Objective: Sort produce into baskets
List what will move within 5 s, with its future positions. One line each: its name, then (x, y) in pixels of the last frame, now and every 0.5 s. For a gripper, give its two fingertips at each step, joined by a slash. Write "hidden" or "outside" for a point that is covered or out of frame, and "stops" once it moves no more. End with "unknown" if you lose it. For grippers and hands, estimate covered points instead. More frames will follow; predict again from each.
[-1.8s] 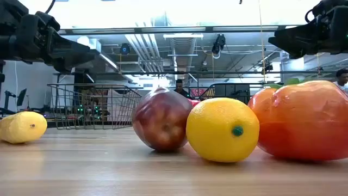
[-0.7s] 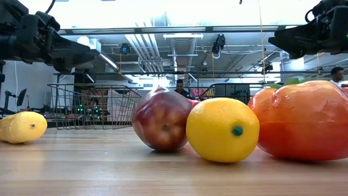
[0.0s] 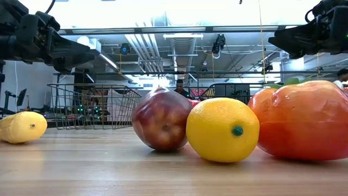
robot's left gripper: (94, 57)/(89, 51) (94, 57)/(89, 51) (94, 57)/(89, 51) (94, 57)/(89, 50) (91, 27)/(85, 13) (93, 31)/(88, 16) (92, 6)/outside (111, 24)/(107, 13) (114, 31)/(110, 20) (119, 21)/(115, 11) (121, 19)/(117, 10)
robot's right gripper: (273, 42)/(267, 46) (273, 42)/(267, 46) (273, 42)/(267, 46) (273, 42)/(267, 46) (273, 35)/(267, 49) (269, 35)/(266, 49) (264, 20)/(260, 33) (259, 53)/(256, 60) (293, 75)/(282, 78) (287, 98)/(278, 97) (289, 120)/(278, 114)

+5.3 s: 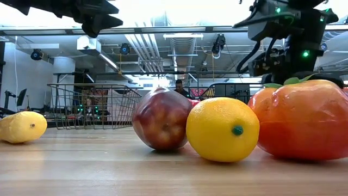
orange carrot: hidden hidden (254, 87) (207, 36) (221, 60) (236, 83) (242, 95) (242, 99) (243, 102) hidden hidden
robot's left gripper: (122, 23)/(119, 14) (125, 25)/(122, 16) (124, 25)/(121, 16) (125, 24)/(121, 15) (126, 19)/(123, 9) (126, 18)/(125, 8) (126, 20)/(125, 10) stops
robot's right gripper: (287, 127)/(277, 121) (287, 132)/(281, 128) (256, 80)/(254, 82) (205, 40)/(208, 43) (233, 74)/(237, 74) (239, 85)/(243, 85) (244, 103)/(248, 103) (245, 104)/(250, 103) (246, 104)/(250, 103) (247, 106)/(251, 105) (247, 109)/(252, 108)

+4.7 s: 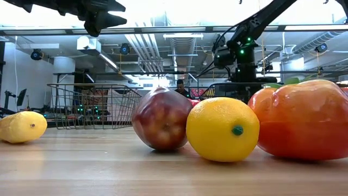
robot's right gripper: (248, 108)/(253, 107) (246, 109)/(251, 108) (244, 109)/(249, 109) (243, 110)/(248, 109) (241, 109)/(246, 109) (242, 112)/(247, 112) (243, 115)/(248, 114) (241, 113)/(246, 112) (232, 105)/(237, 105) (229, 112)/(233, 112) (228, 113)/(233, 113)

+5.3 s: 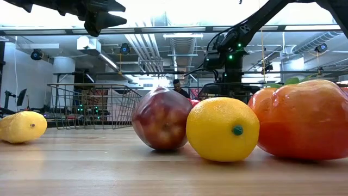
robot's left gripper: (126, 21)/(125, 11) (126, 21)/(125, 11) (126, 21)/(125, 11) (124, 25)/(122, 14) (117, 17)/(107, 2) (84, 48)/(64, 34) (67, 96)/(30, 88) (62, 111)/(20, 109) (58, 115)/(13, 114) (56, 117)/(10, 117) (54, 129)/(6, 132)
robot's right gripper: (230, 113)/(234, 113) (231, 113)/(236, 113) (229, 113)/(237, 113) (222, 87)/(230, 87) (220, 51)/(224, 52) (212, 37)/(216, 41) (212, 38)/(219, 45) stops

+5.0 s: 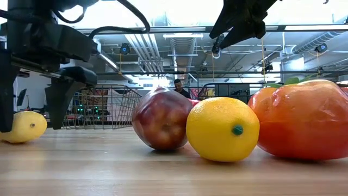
yellow corn cob: (21, 127) (24, 127) (41, 117) (108, 24) (127, 1) (135, 1) (142, 1) (149, 1) (178, 13) (211, 54) (233, 82)
robot's left gripper: (54, 129)/(6, 132) (49, 129)/(14, 132) (63, 116)/(39, 118) outside outside outside outside outside outside (127, 2)/outside (128, 4)/outside
robot's right gripper: (211, 37)/(220, 47) (211, 37)/(220, 47) (211, 37)/(220, 47) (199, 37)/(206, 45) (164, 14)/(171, 22) outside/(146, 7) outside/(142, 2) outside/(142, 2) (181, 24)/(186, 28) (220, 66)/(226, 68) (241, 85)/(246, 85)

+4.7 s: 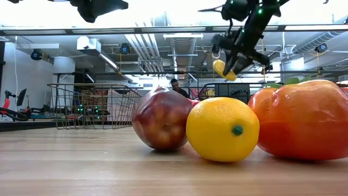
yellow corn cob: (224, 70) (239, 90) (240, 97) (239, 99) (239, 100) (239, 102) (239, 103) (239, 103) hidden hidden hidden
robot's left gripper: (127, 3)/outside (128, 4)/outside (127, 7)/outside (127, 7)/outside (127, 8)/outside (127, 8)/outside (127, 8)/outside (127, 8)/outside (127, 8)/outside stops
robot's right gripper: (226, 75)/(232, 77) (243, 93)/(248, 92) (244, 98)/(249, 97) (243, 100)/(248, 99) (244, 101)/(249, 100) (246, 105)/(251, 104) (243, 106)/(249, 104) (242, 106)/(248, 104) (241, 106)/(249, 104) (240, 105)/(248, 103) (228, 82)/(236, 82)

